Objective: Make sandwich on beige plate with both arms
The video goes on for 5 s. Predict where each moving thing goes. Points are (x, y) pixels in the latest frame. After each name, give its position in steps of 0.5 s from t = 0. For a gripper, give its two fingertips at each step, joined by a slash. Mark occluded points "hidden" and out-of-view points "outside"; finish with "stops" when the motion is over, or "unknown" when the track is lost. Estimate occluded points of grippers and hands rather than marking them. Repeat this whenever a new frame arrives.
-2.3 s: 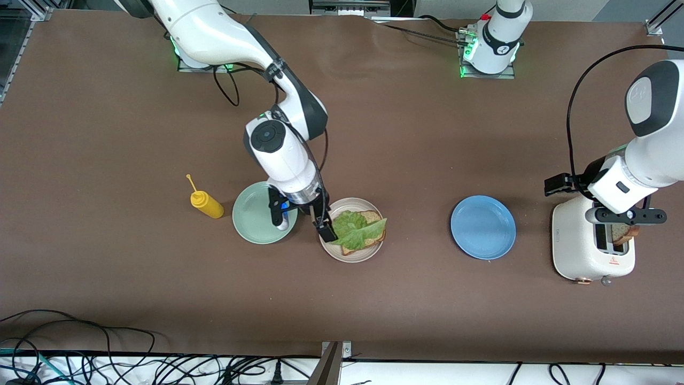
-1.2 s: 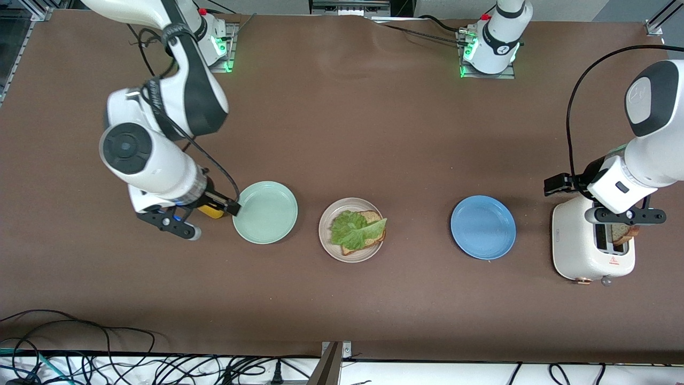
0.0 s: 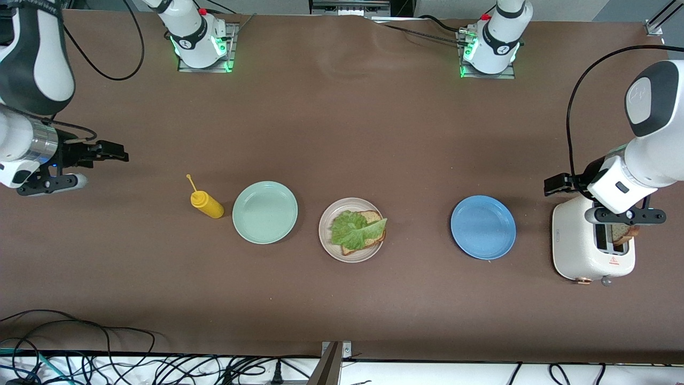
yellow mustard bottle: (206, 203) (206, 203) (206, 203) (206, 203) (206, 203) (206, 203) (206, 203) (201, 209) (196, 216) (216, 221) (246, 223)
robot's right gripper: (93, 164)/(126, 158) (103, 179)/(125, 163) (133, 199)/(145, 177) (166, 212)/(174, 185) (188, 214)/(193, 185) (199, 216)/(204, 188) (208, 218)/(212, 192) (213, 212)/(215, 202) (205, 221)/(206, 216) (213, 229)/(213, 226) (238, 227)/(239, 224)

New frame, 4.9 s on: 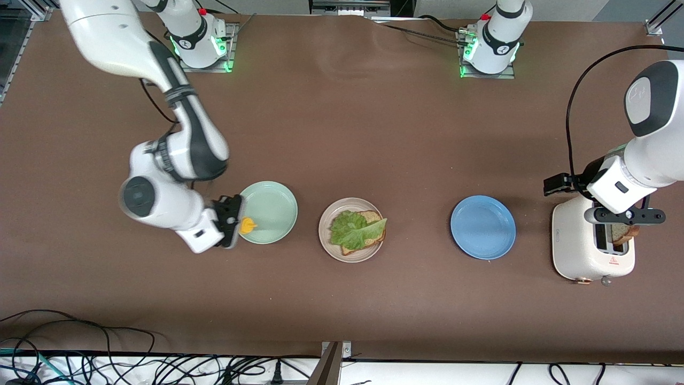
yellow mustard bottle: (242, 225) (257, 215) (251, 209) (279, 202) (267, 206) (232, 217) (209, 229) (188, 231) (181, 212) (185, 199) (195, 200)
robot's left gripper: (546, 191)/(584, 193) (547, 192)/(584, 193) (546, 191)/(584, 193) (546, 191)/(584, 193) (546, 191)/(584, 193) (546, 191)/(583, 193) (546, 191)/(583, 193) (546, 191)/(584, 193) (555, 192)/(594, 193) (572, 196)/(613, 198) (591, 205)/(631, 210)
robot's right gripper: (233, 228)/(234, 225) (253, 218)/(254, 216) (253, 217)/(254, 215) (285, 208)/(285, 206) (274, 212)/(274, 210) (233, 228)/(235, 225) (211, 237)/(213, 234) (196, 233)/(196, 231) (181, 213)/(181, 210) (194, 199)/(194, 197) (204, 201)/(204, 199)

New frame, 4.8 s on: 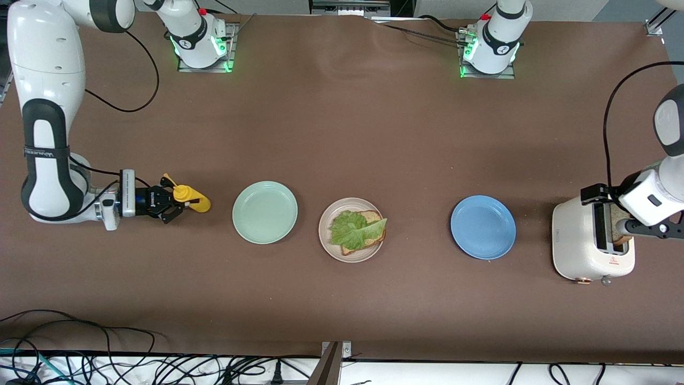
yellow mustard bottle: (191, 198) (202, 203) stops
slice of bread: (620, 226) (620, 226) (620, 226) (620, 226) (620, 225) (621, 224) (625, 223) (621, 220) (592, 219) (564, 217) (528, 218)
robot's left gripper: (585, 201)/(626, 205) (601, 209)/(642, 216) (614, 219)/(654, 228) (609, 222)/(646, 230) (614, 224)/(635, 229) (621, 227)/(627, 228) (632, 226)/(636, 227) (643, 222)/(647, 223) (635, 221)/(639, 222) (579, 219)/(582, 219) (529, 212)/(532, 212)
robot's right gripper: (199, 199)/(199, 197) (211, 206)/(211, 204) (215, 220)/(215, 205) (192, 225)/(193, 197) (155, 216)/(159, 186) (129, 211)/(142, 180) (100, 201)/(126, 176) (78, 185)/(115, 173) (59, 159)/(98, 153) (53, 152)/(93, 148) (41, 156)/(81, 153)

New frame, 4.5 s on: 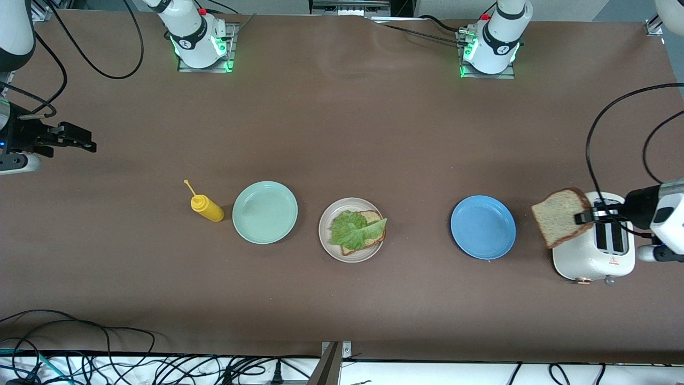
slice of bread: (562, 217) (525, 219) (488, 220) (452, 222) (417, 226) (383, 230) (359, 228) (355, 227) (354, 229) (357, 228) (360, 229)
robot's left gripper: (575, 219)/(578, 219) (526, 212)/(529, 212) (495, 216)/(498, 216) (465, 225)/(467, 224) (430, 227)/(431, 226) (395, 232)/(397, 231) (370, 229)/(372, 228) (364, 228)/(366, 227) (364, 230)/(366, 229) (362, 234)/(375, 228) (372, 239)/(390, 232)

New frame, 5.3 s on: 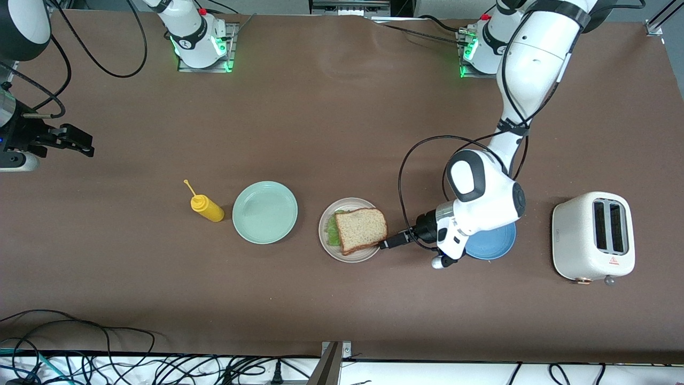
robot's left gripper: (380, 245)/(398, 237) (398, 254)/(416, 246) (423, 248)/(443, 241) (456, 233)/(482, 229) (489, 219)/(521, 218) (521, 194)/(558, 194) (534, 173)/(572, 175) (550, 144)/(592, 149) (565, 122)/(609, 126) (568, 116)/(613, 121) (564, 115)/(609, 122)
robot's right gripper: (46, 153)/(90, 153) (47, 153)/(90, 153) (48, 153)/(91, 153) (40, 148)/(84, 148) (41, 146)/(84, 145) (40, 141)/(83, 140) stops

